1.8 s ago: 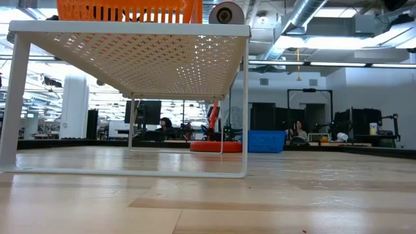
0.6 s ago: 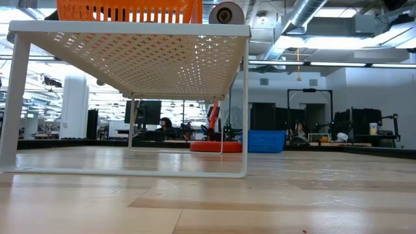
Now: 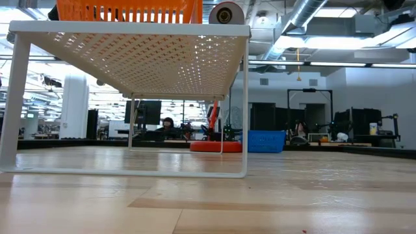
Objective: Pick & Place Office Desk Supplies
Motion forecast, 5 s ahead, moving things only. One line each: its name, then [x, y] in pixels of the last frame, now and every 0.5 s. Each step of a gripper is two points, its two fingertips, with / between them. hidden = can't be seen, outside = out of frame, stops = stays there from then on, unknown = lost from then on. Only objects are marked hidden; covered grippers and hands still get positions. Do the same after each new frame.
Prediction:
blue plastic basket: [263, 141] [263, 141] [263, 141] [263, 141] [263, 141] [265, 117] [268, 87] [254, 65] [229, 43] [212, 57] [208, 53]
robot's left gripper: [117, 40]/[127, 31] [135, 10]/[140, 0] [129, 10]/outside outside outside outside outside outside outside outside outside
robot's right gripper: outside [318, 53]/[320, 54] [296, 86]/[301, 89] [275, 126]/[287, 131] [275, 137]/[283, 139] [279, 140]/[279, 140] [286, 100]/[286, 100] [272, 77]/[272, 77] [258, 53]/[258, 53] [242, 68]/[242, 68] [242, 64]/[242, 64]

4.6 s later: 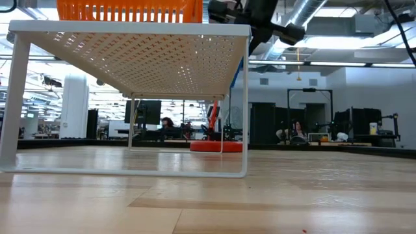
blue plastic basket: [209, 61] [208, 51] [201, 57] [197, 62] stops
robot's left gripper: outside outside outside outside outside outside outside [103, 39]/[93, 29] [108, 57]/[99, 49] [113, 66]/[107, 60] [112, 43]/[104, 36]
robot's right gripper: [242, 68]/[242, 68] [240, 62]/[240, 62] [222, 70]/[223, 70] [218, 60]/[230, 65] [228, 41]/[241, 47] [282, 22]/[295, 26] [277, 25]/[286, 37] outside/[287, 14] outside/[295, 9] outside/[291, 9] outside/[286, 4]

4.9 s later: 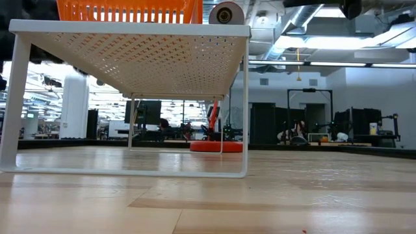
blue plastic basket: [196, 64] [208, 66] [208, 66] [208, 66] hidden hidden hidden hidden hidden hidden hidden
robot's left gripper: [113, 56]/[106, 49] [109, 65]/[101, 59] [110, 68]/[102, 61] [110, 66]/[102, 59] [110, 70]/[102, 63] stops
robot's right gripper: outside/[286, 5] outside/[287, 3] [272, 10]/[279, 22] [252, 61]/[261, 68] [234, 57]/[241, 62] [257, 57]/[264, 61] [281, 26]/[280, 35] [311, 53]/[301, 60] [337, 57]/[325, 62] [346, 66]/[334, 70] [343, 60]/[333, 66]

